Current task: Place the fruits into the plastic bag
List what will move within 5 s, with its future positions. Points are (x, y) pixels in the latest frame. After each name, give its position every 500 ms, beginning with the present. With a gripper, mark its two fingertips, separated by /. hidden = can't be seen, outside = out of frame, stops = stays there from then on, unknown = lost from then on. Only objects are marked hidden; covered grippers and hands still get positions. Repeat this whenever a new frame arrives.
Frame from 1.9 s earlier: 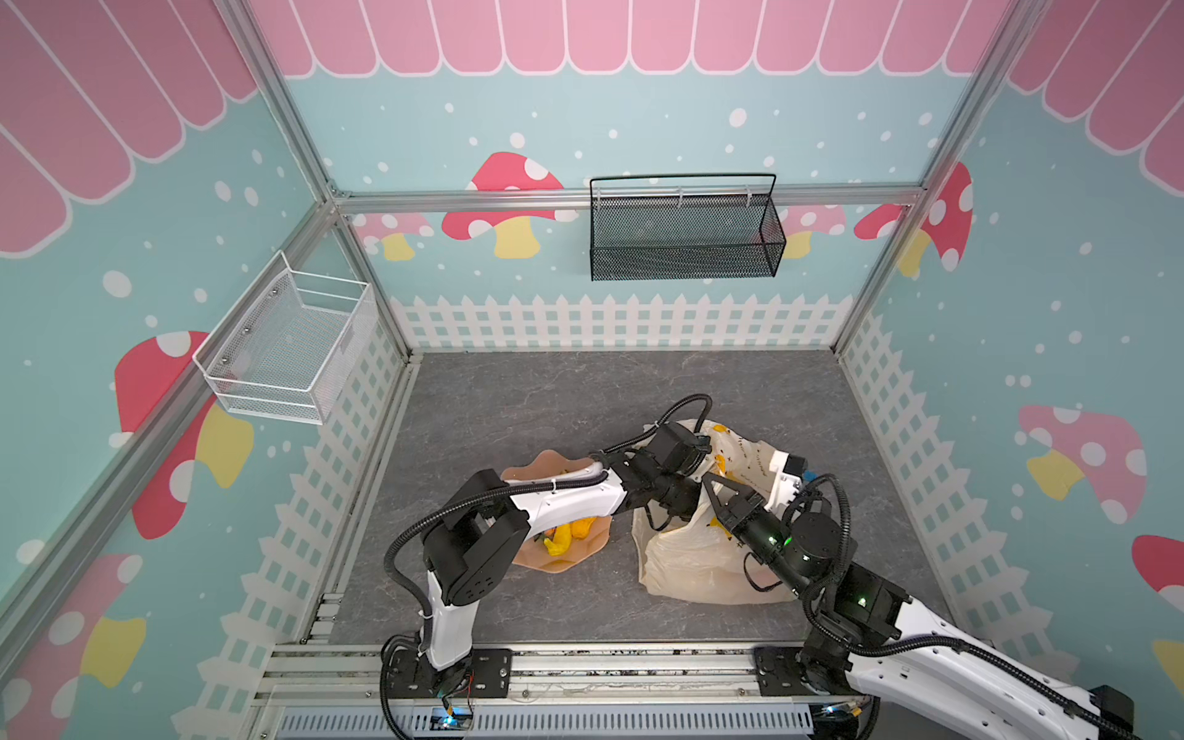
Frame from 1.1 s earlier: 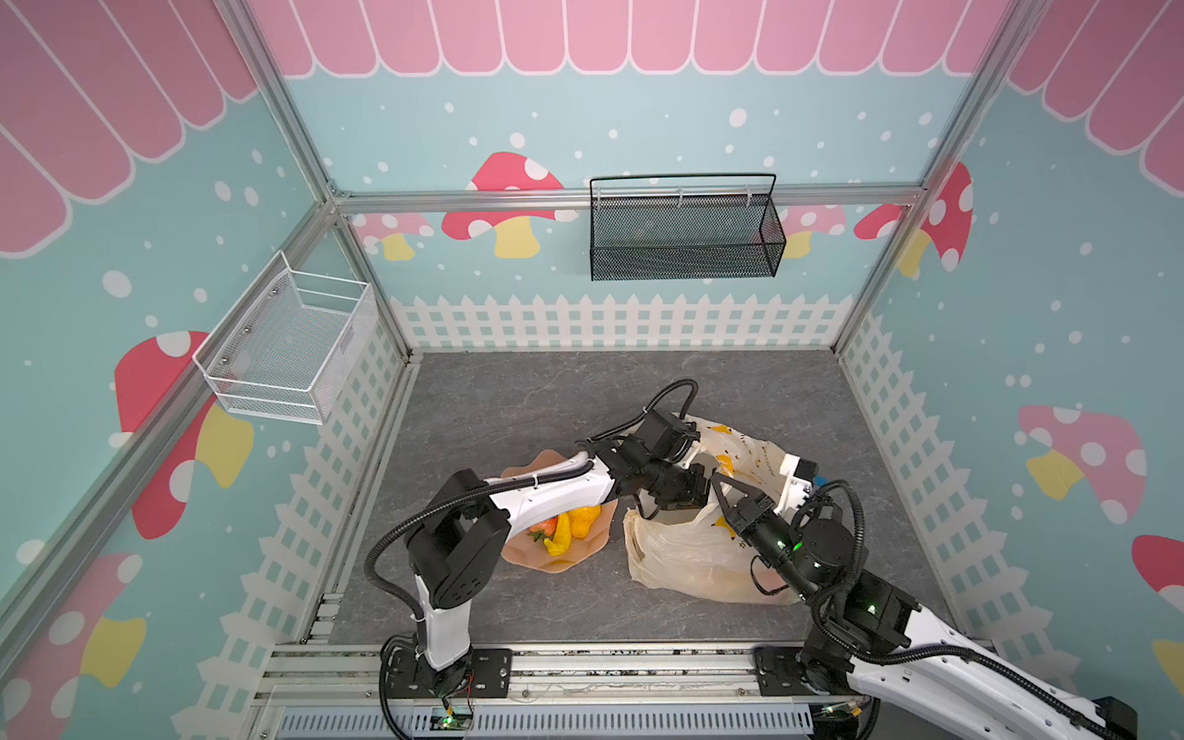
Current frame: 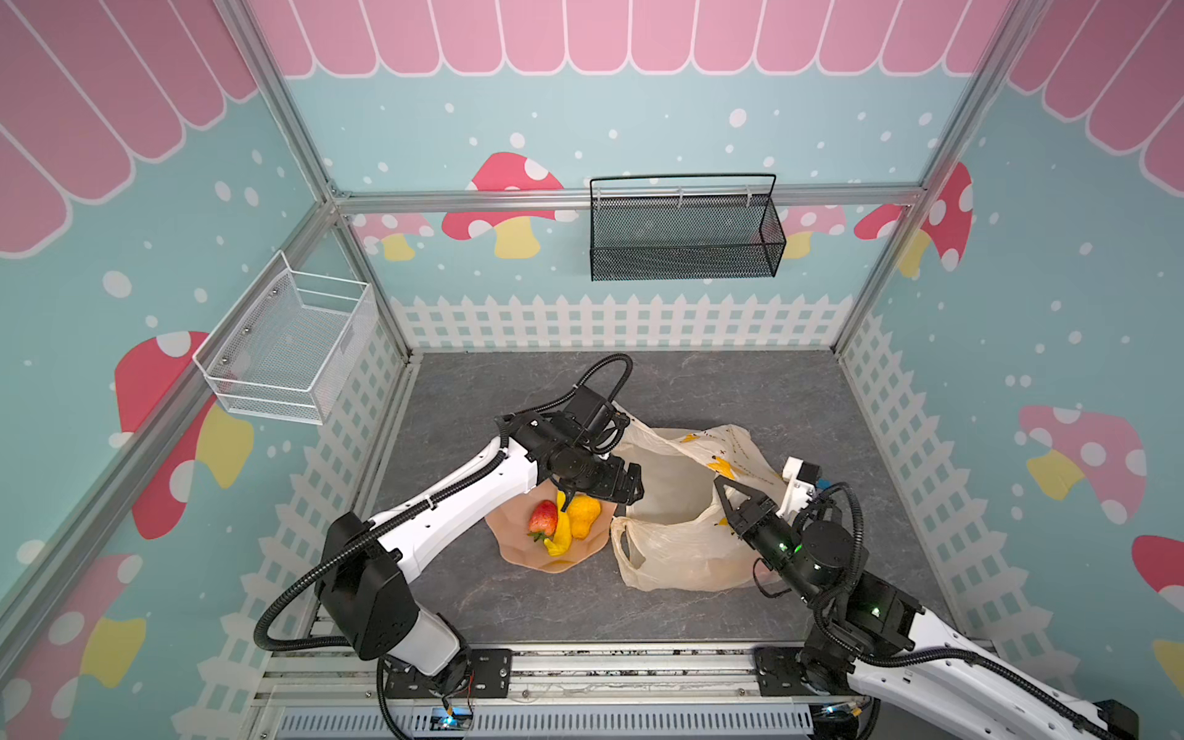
robot's left gripper: (595, 485)/(640, 494) (612, 499)/(650, 506) (606, 531)/(640, 545) (580, 518)/(612, 525) (543, 506)/(576, 504) (534, 524)/(564, 522) (535, 506)/(564, 505) (545, 490)/(572, 487) (556, 488)/(580, 485) (556, 492)/(576, 490) (559, 492)/(570, 491)

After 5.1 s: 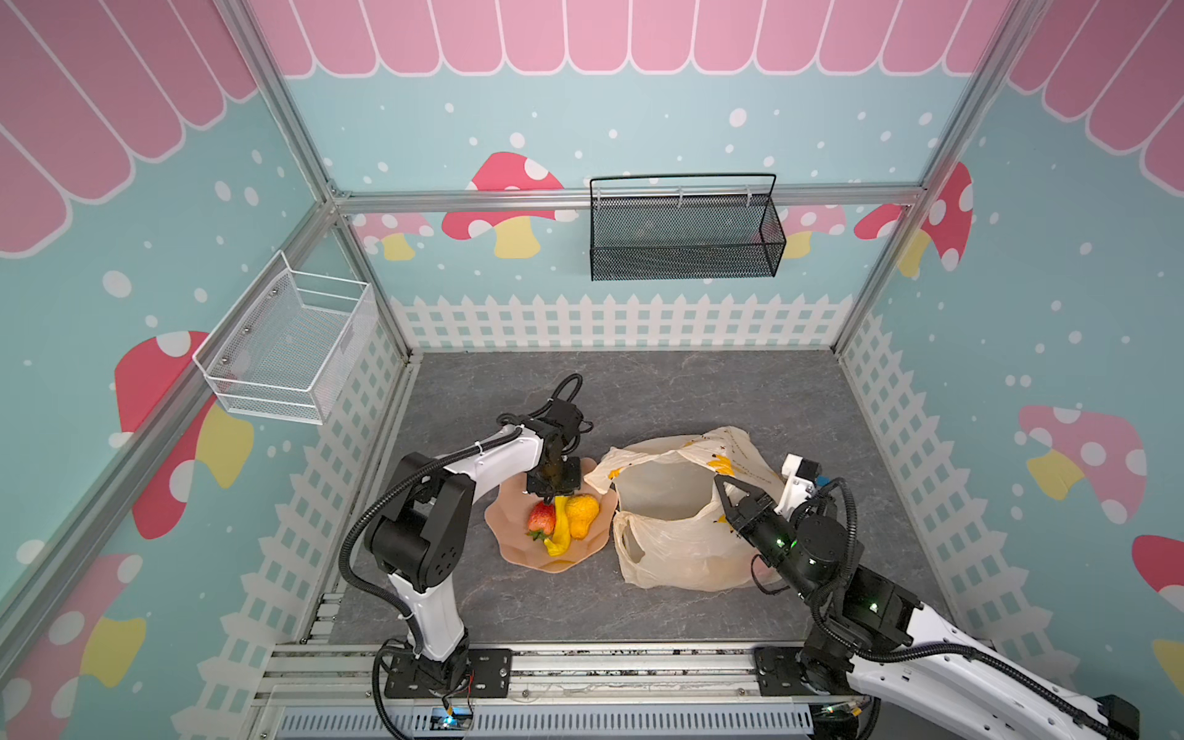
yellow banana: (561, 527) (554, 521) (546, 496) (553, 482) (577, 498) (593, 518) (604, 517) (619, 516) (642, 516) (665, 516) (679, 515)
robot's left gripper: (558, 493)/(570, 492) (556, 483)/(566, 482) (541, 463)/(552, 462) (569, 427)/(578, 431) (613, 462)/(619, 474) (633, 493)/(637, 506) (651, 494)/(654, 506) (650, 494)/(654, 505) (664, 483)/(669, 493) (687, 489)/(693, 496) (692, 485)/(700, 489)

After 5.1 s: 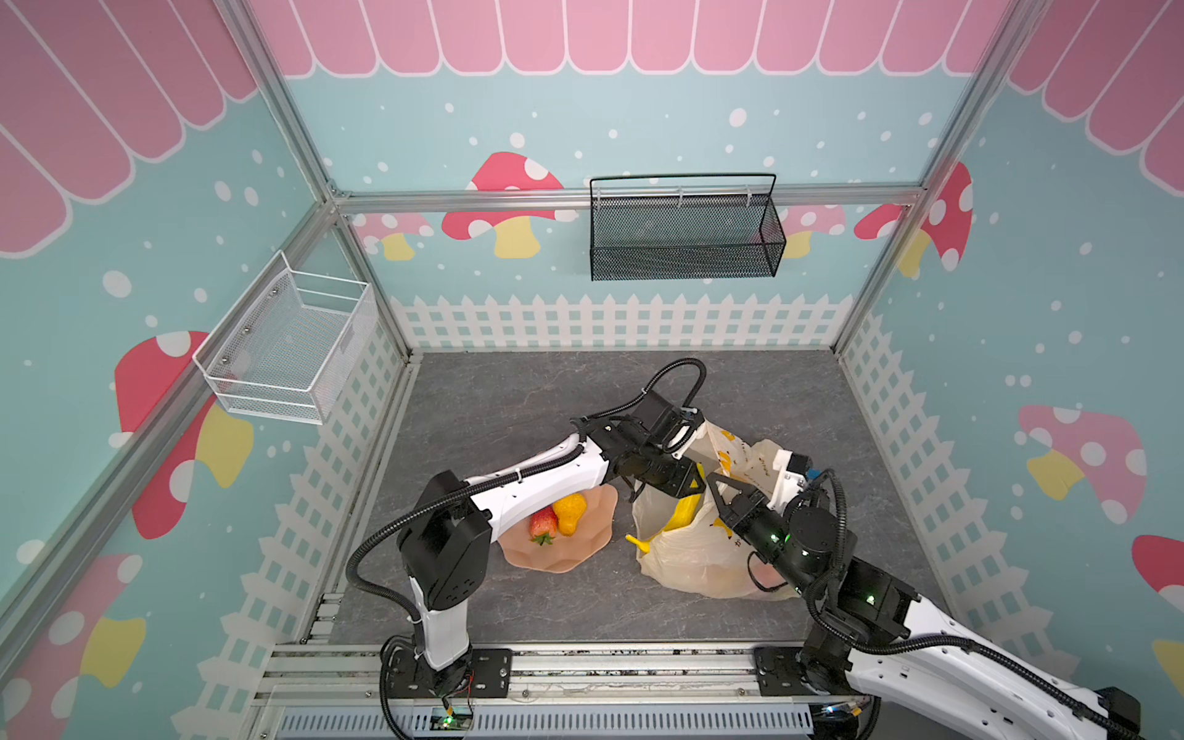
robot's left gripper: (693, 484)/(701, 488) (694, 473)/(704, 473) (713, 479)/(723, 478) (725, 497)/(734, 494) (728, 502)/(741, 498) (724, 507)/(744, 499) (690, 486)/(718, 471) (658, 485)/(687, 478) (617, 479)/(647, 480) (605, 506)/(632, 515) (588, 528)/(613, 542)

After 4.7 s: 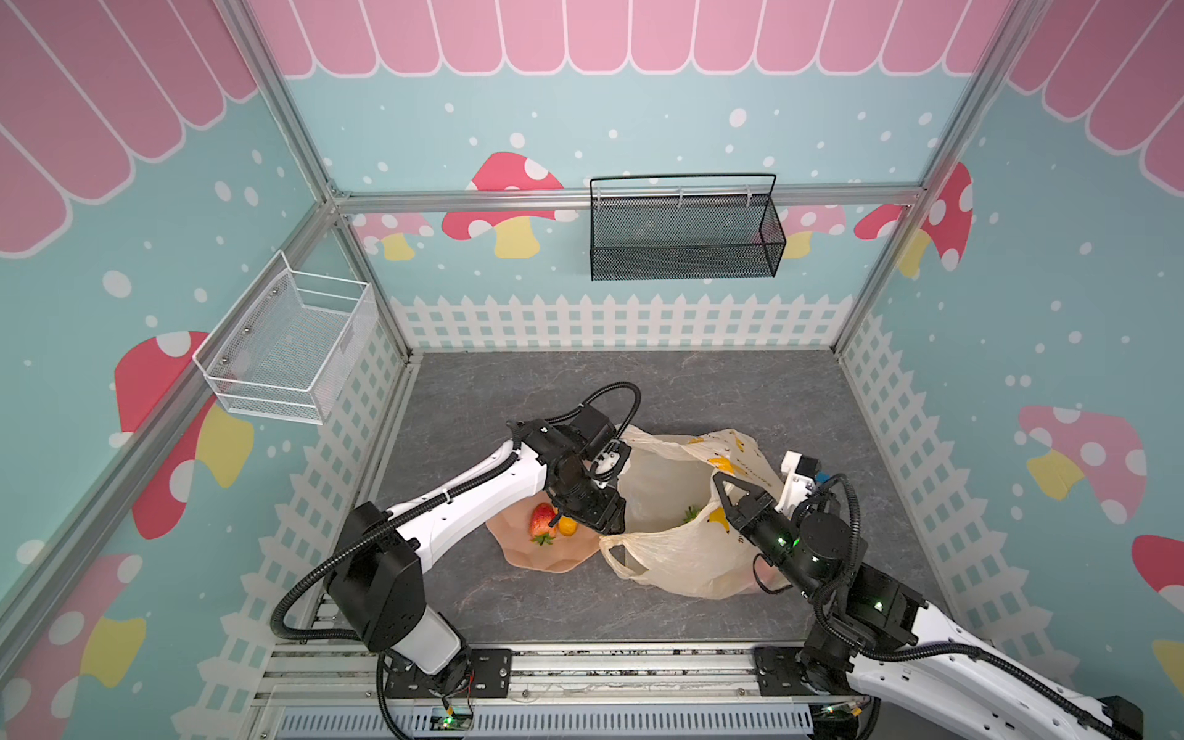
orange-yellow mango: (570, 512) hidden hidden (570, 512) (570, 512) (570, 512) (569, 512) (567, 512) (560, 498) (557, 464) (583, 460)
robot's left gripper: (595, 519)/(621, 531) (585, 534)/(610, 549) (565, 530)/(591, 539) (536, 509)/(565, 511) (547, 503)/(577, 507) (553, 502)/(584, 507) (553, 501)/(583, 506) (556, 502)/(581, 506) (552, 490)/(575, 492) (544, 445)/(567, 448) (557, 444)/(579, 452)

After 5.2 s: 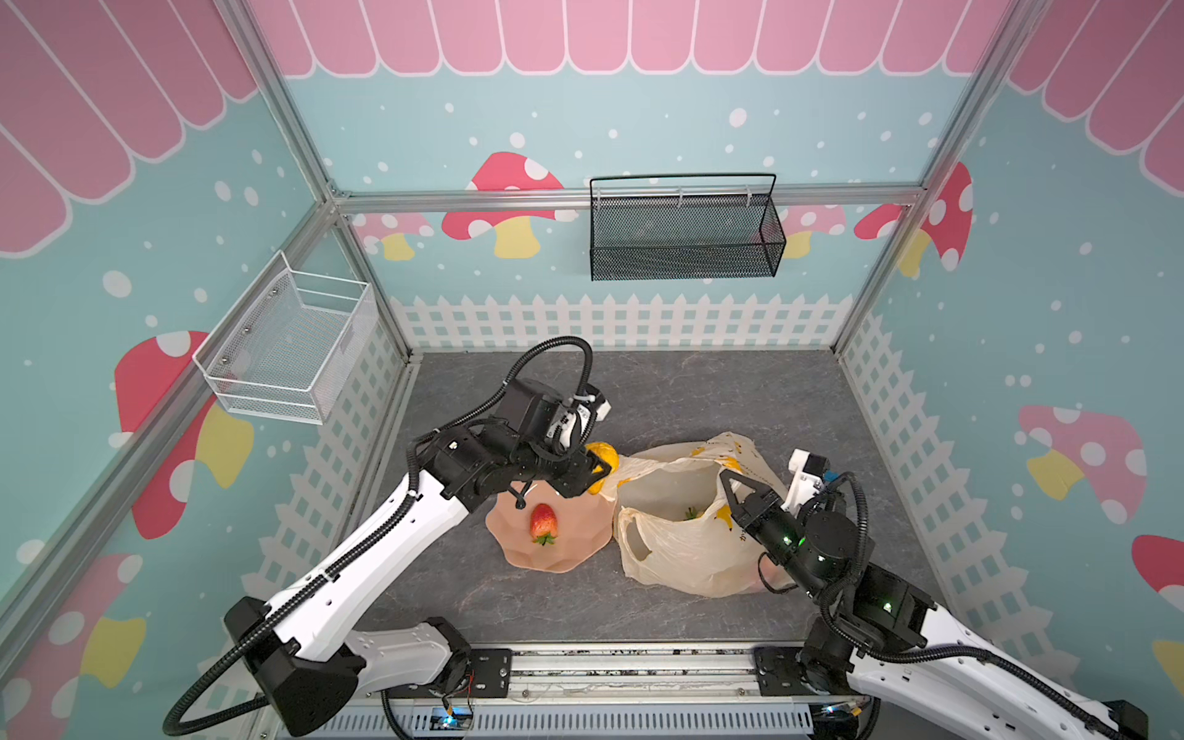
orange-yellow mango: (598, 466) (633, 494) (650, 503) (659, 510) (665, 510) (680, 508) hidden hidden hidden hidden hidden
robot's left gripper: (586, 453)/(606, 469) (624, 480)/(635, 507) (642, 485)/(651, 510) (644, 496)/(653, 520) (651, 497)/(662, 519) (671, 488)/(685, 506) (700, 508)/(716, 524) (717, 536)/(736, 547) (706, 540)/(741, 557) (691, 521)/(729, 541) (650, 508)/(689, 530)

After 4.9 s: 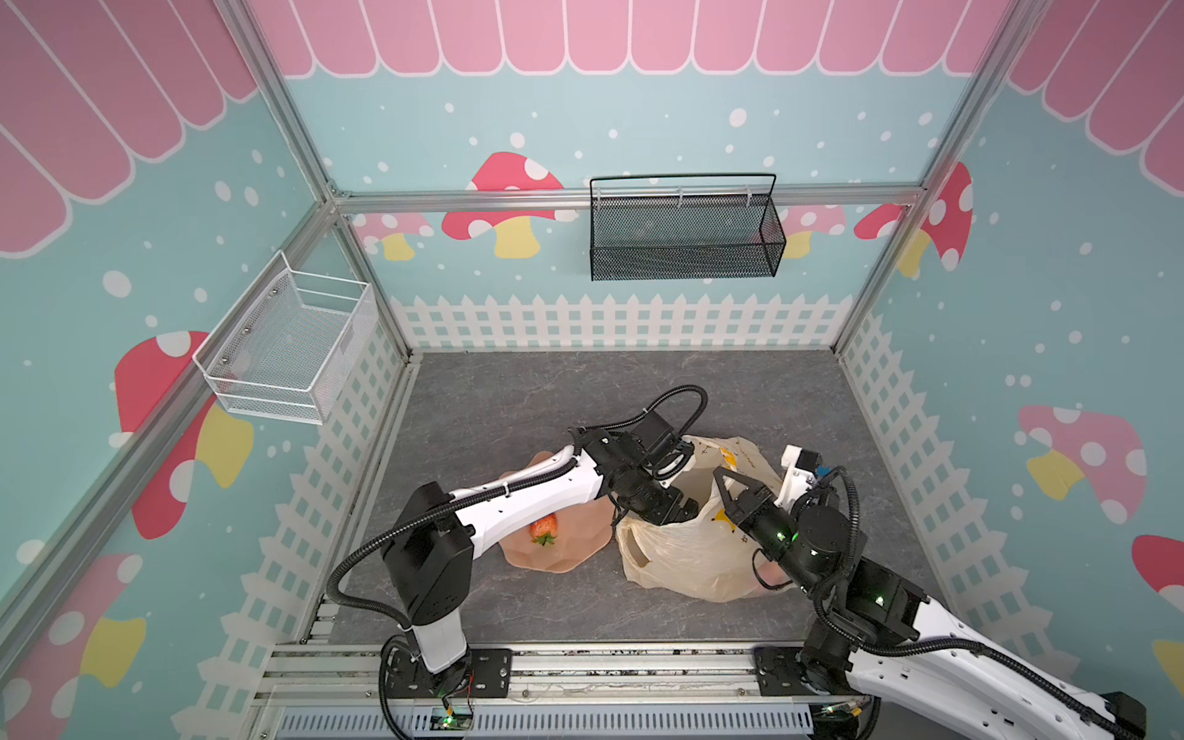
red strawberry: (542, 524) (542, 524) (542, 524) hidden (542, 524) (542, 524) (542, 524) (542, 524) (545, 508) (549, 464) (593, 459)
robot's left gripper: (656, 511)/(695, 532) (605, 492)/(643, 520) (571, 496)/(607, 528) (559, 511)/(591, 549) (536, 500)/(575, 532) (524, 516)/(570, 520) (525, 523)/(565, 524) (527, 524)/(560, 525) (535, 514)/(557, 515) (541, 453)/(563, 455) (579, 457)/(597, 471)

